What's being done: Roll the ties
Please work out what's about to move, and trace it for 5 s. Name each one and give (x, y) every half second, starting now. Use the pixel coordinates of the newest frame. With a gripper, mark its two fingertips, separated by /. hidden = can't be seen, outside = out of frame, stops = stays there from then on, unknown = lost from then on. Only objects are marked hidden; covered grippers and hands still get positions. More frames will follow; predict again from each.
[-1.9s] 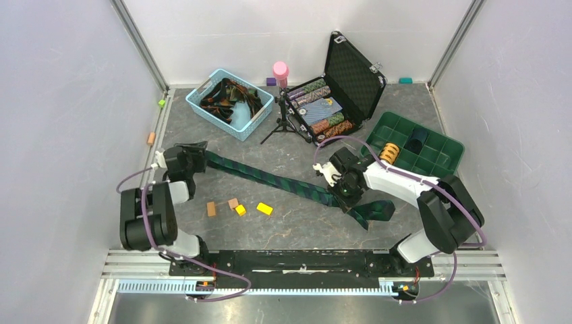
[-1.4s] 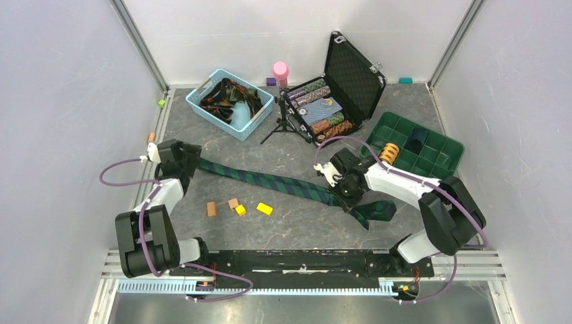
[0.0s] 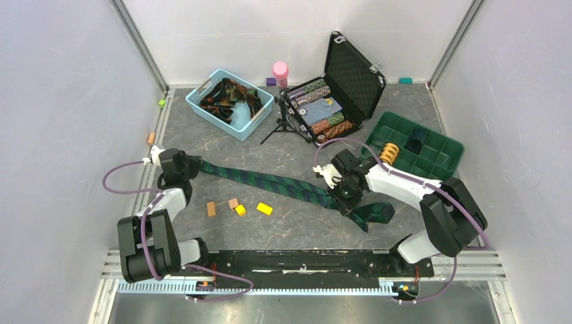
green and navy striped tie: (304, 191) (305, 192) (309, 192) (311, 193) (311, 193) (311, 193) (317, 193) (324, 193) (340, 193) (373, 198) (387, 201)
robot's left gripper: (199, 157)/(199, 157) (201, 166)/(201, 166) (201, 162)/(201, 162) (202, 160)/(202, 160) (202, 160)/(202, 160) (202, 160)/(202, 160) (201, 159)/(201, 158) (199, 161)/(200, 157) (203, 149)/(203, 145) (206, 148)/(206, 144) (212, 146)/(212, 143)
robot's right gripper: (343, 213)/(343, 213) (343, 214)/(343, 214) (340, 211)/(347, 204) (328, 191)/(340, 178) (324, 194)/(338, 186) (328, 197)/(335, 197) (326, 197)/(333, 198) (335, 198)/(335, 198) (373, 201)/(373, 201) (410, 211)/(410, 211) (412, 209)/(422, 215)

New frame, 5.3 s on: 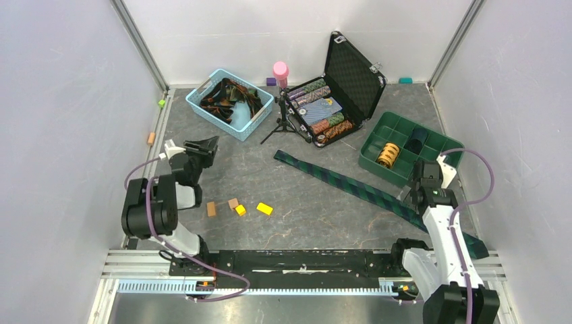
green and navy striped tie: (388, 202) (388, 202) (388, 202) (388, 202) (388, 202) (387, 201) (379, 203) (373, 205) stops
robot's left gripper: (216, 144)/(217, 137) (250, 151)/(256, 144) (266, 151)/(274, 145) (271, 153)/(279, 148) (275, 154)/(279, 151) (276, 158)/(276, 157) (274, 172)/(274, 172) (261, 175)/(261, 175) (259, 174)/(260, 174) (257, 169)/(258, 168) (255, 165)/(256, 164)
robot's right gripper: (408, 200)/(428, 212) (375, 180)/(394, 186) (351, 178)/(371, 180) (350, 178)/(371, 179) (350, 179)/(371, 181) (350, 181)/(371, 182) (341, 189)/(360, 187) (330, 194)/(348, 188) (343, 185)/(360, 182) (381, 194)/(381, 194) (382, 208)/(382, 208)

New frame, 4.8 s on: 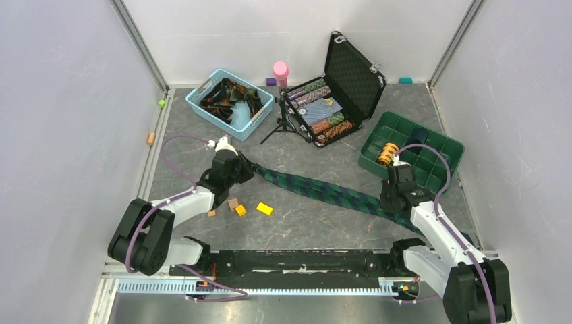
robot's left gripper: (255, 167)/(256, 166) (255, 160)/(257, 159) (256, 149)/(256, 148) (259, 142)/(260, 141) (254, 142)/(260, 136) (240, 147)/(249, 139) (228, 171)/(240, 163) (225, 177)/(237, 169) (225, 177)/(237, 170) (245, 180)/(251, 178) (298, 209)/(298, 209)
robot's right gripper: (382, 206)/(382, 206) (380, 208)/(380, 208) (380, 207)/(380, 207) (380, 206)/(380, 206) (379, 204)/(380, 204) (343, 176)/(347, 176) (305, 157)/(305, 157) (306, 166)/(306, 166) (305, 190)/(305, 190) (319, 181)/(319, 181) (335, 185)/(335, 185)

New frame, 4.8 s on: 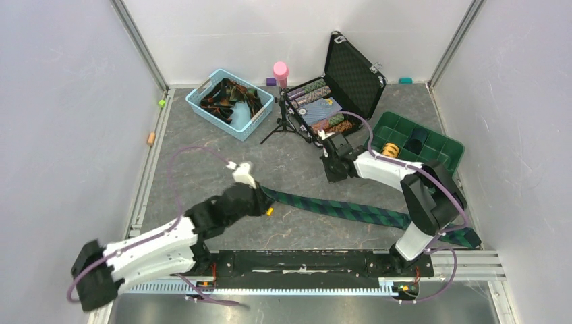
robot's left gripper: (272, 199)/(273, 199) (311, 211)/(311, 211) (318, 221)/(318, 221) (326, 219)/(326, 219) (324, 212)/(324, 212) (322, 208)/(322, 208) (341, 224)/(341, 224) (361, 221)/(361, 221) (361, 217)/(361, 217) (362, 216)/(362, 216) (318, 203)/(318, 203)
robot's right gripper: (331, 179)/(331, 179) (335, 187)/(335, 187) (331, 191)/(331, 191) (328, 194)/(328, 194) (327, 197)/(327, 197) (327, 197)/(327, 197) (355, 189)/(355, 189) (366, 194)/(366, 194) (366, 198)/(366, 198) (365, 199)/(365, 199) (347, 186)/(347, 186)

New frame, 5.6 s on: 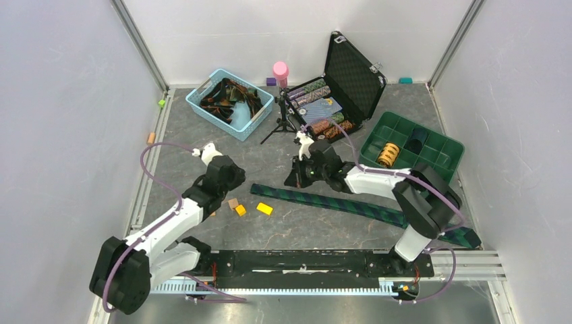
robot's left gripper: (239, 174)/(243, 171) (242, 187)/(249, 183) (245, 187)/(252, 183) (250, 187)/(257, 184) (253, 188)/(259, 186) (256, 186)/(257, 186) (256, 183)/(256, 183) (264, 184)/(264, 184) (274, 187)/(274, 187) stops
robot's right gripper: (285, 183)/(285, 183) (267, 189)/(267, 189) (269, 191)/(269, 191) (269, 190)/(269, 190) (270, 190)/(270, 190) (270, 190)/(270, 190) (269, 190)/(269, 190) (270, 190)/(270, 190) (269, 190)/(269, 190) (269, 190)/(269, 190) (278, 189)/(278, 189)

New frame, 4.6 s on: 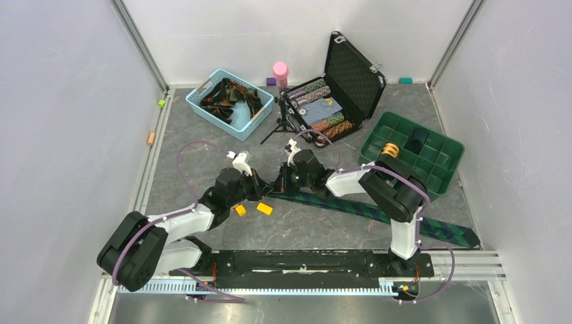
robot's left gripper: (272, 186)/(272, 186) (272, 184)/(272, 184) (274, 187)/(274, 187) (275, 188)/(277, 188) (276, 188)/(276, 188) (275, 188)/(275, 188) (275, 188)/(275, 188) (272, 180)/(273, 180) (257, 188)/(267, 186) (266, 188)/(273, 187) (268, 190)/(270, 190)
robot's right gripper: (270, 190)/(270, 190) (284, 189)/(284, 189) (294, 187)/(294, 187) (294, 187)/(294, 187) (283, 187)/(283, 187) (277, 189)/(277, 189) stops

